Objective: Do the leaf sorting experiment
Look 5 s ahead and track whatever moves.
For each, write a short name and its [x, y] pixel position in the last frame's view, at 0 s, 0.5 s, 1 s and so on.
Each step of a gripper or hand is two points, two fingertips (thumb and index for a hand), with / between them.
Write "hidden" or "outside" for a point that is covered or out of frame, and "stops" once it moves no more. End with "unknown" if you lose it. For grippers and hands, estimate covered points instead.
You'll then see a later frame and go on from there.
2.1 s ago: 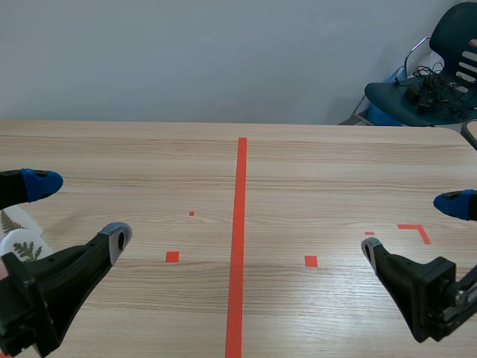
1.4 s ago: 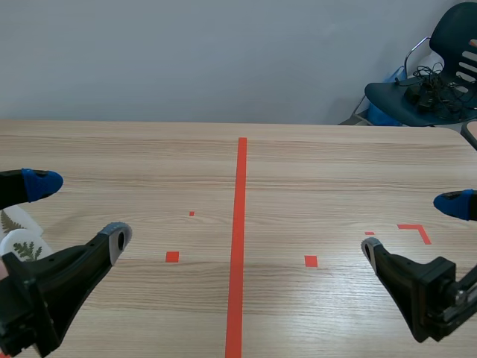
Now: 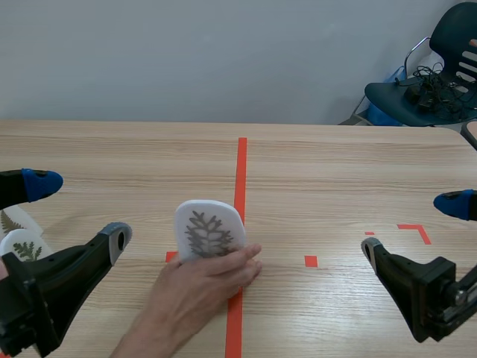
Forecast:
white card with branching leaf: [210, 236] [210, 236] [210, 236] [211, 238] [198, 233] [129, 235] [46, 238] [16, 249] [17, 255] stops
narrow white card with slender leaf: hidden hidden hidden hidden hidden hidden hidden hidden [113, 356] [168, 298] [205, 260]
human hand: [177, 256]/[259, 248] outside outside outside outside outside outside outside outside [190, 280]/[243, 271] outside
robot's left gripper: [61, 186]/[121, 227] [65, 203]/[123, 246] [118, 241]/[164, 276] [192, 242]/[220, 264] [204, 256]/[204, 256] [78, 240]/[78, 240] [6, 254]/[7, 254] outside/[15, 251] outside/[4, 198] outside/[30, 143] [66, 173]/[115, 210]

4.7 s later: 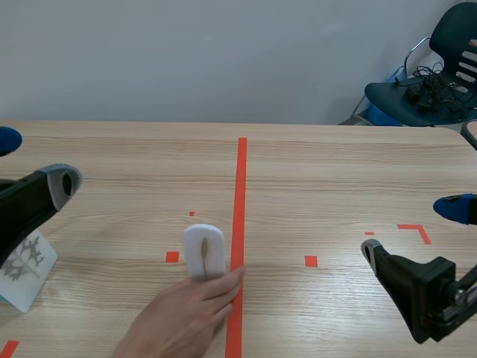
narrow white card with slender leaf: [205, 260] [205, 260] [205, 260] [205, 260] [205, 260] [211, 251] [445, 164] [470, 227] [470, 241] stops
small white card with lobed leaf: hidden hidden hidden hidden hidden hidden hidden hidden hidden [113, 348] [190, 284]
human hand: [190, 280]/[243, 271] outside outside outside outside outside outside outside outside [88, 346]/[149, 354] [165, 285]/[223, 291]
robot's left gripper: [18, 143]/[71, 174] [63, 187]/[112, 223] [47, 236]/[94, 266] [48, 221]/[96, 253] [48, 221]/[96, 253] [48, 221]/[96, 253] [48, 221]/[96, 253] [48, 220]/[96, 253] [48, 219]/[96, 252] stops
robot's right gripper: [375, 242]/[442, 207] [373, 244]/[440, 207] [352, 235]/[407, 186] [264, 295]/[302, 236] [177, 289]/[213, 240] [215, 252]/[219, 248] [440, 173]/[446, 171] outside outside outside [439, 185]/outside

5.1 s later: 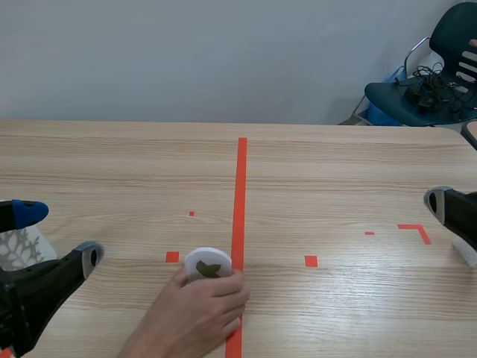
small white card with lobed leaf: [209, 268] [209, 268] [209, 268] [209, 268] [204, 271] [212, 269] [311, 236] [411, 252] [440, 253] [450, 254] [450, 254]
wide white card with ginkgo leaf: hidden hidden hidden hidden hidden hidden hidden hidden hidden [186, 320] [271, 265]
human hand: [184, 269]/[241, 275] outside outside outside outside outside outside outside outside [137, 333]/[238, 323] [234, 276]/[304, 276]
robot's right gripper: [438, 193]/outside [438, 190]/outside [358, 219]/[416, 185] [239, 264]/[287, 216] [182, 296]/[220, 251] [198, 272]/[202, 267] [331, 230]/[336, 228] [415, 248]/[420, 248] [444, 245]/[450, 245] [443, 213]/outside [417, 133]/outside

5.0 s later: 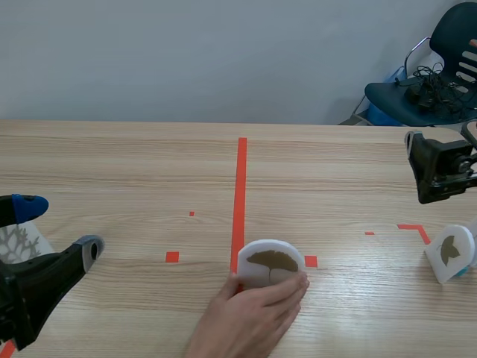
wide white card with ginkgo leaf: [271, 265] [271, 265] [271, 265] [271, 265] [271, 265] [271, 265] [271, 263] [371, 237] [419, 258] [454, 257] [450, 262]
robot's right gripper: [417, 133]/outside [379, 217]/[447, 192] [388, 210]/[459, 183] [384, 218]/[463, 181] [335, 269]/[388, 227] [259, 290]/[301, 244] [274, 260]/[277, 257] [377, 239]/[381, 237] [419, 255]/[423, 255] [450, 248]/[467, 249] [438, 185]/outside

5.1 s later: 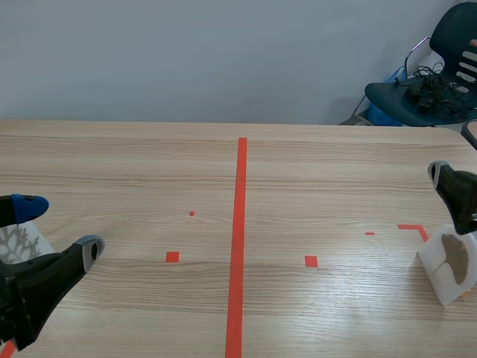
wide white card with ginkgo leaf: [449, 263] [449, 263] [449, 263] [449, 263] [449, 263] [449, 263] [449, 263] [449, 263] hidden hidden [468, 263]
small white card with round leaf: hidden hidden hidden [203, 259] [204, 259] [204, 259] [202, 260] [201, 264] [302, 252] [388, 248] [435, 267]
human hand: outside outside outside [198, 291]/[210, 280] [195, 322]/[200, 314] outside outside outside outside outside outside
robot's right gripper: [441, 160]/outside [399, 204]/[458, 159] [384, 209]/[442, 165] [384, 209]/[442, 165] [384, 209]/[442, 165] [295, 251]/[344, 212] [187, 270]/[233, 229] [194, 256]/[197, 253] [276, 211]/[281, 208] [384, 240]/[389, 239] [442, 258]/[448, 258]

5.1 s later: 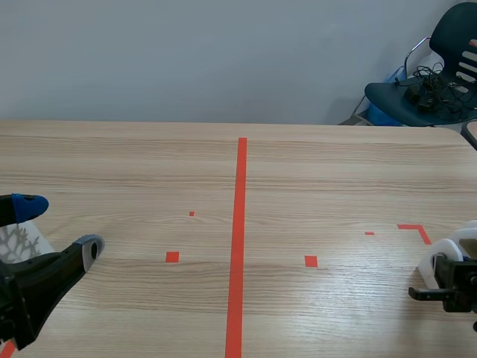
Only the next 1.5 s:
robot's right gripper: [443, 258]/[448, 258] [422, 233]/[464, 231] [398, 134]/[460, 112] [355, 223]/[417, 176]

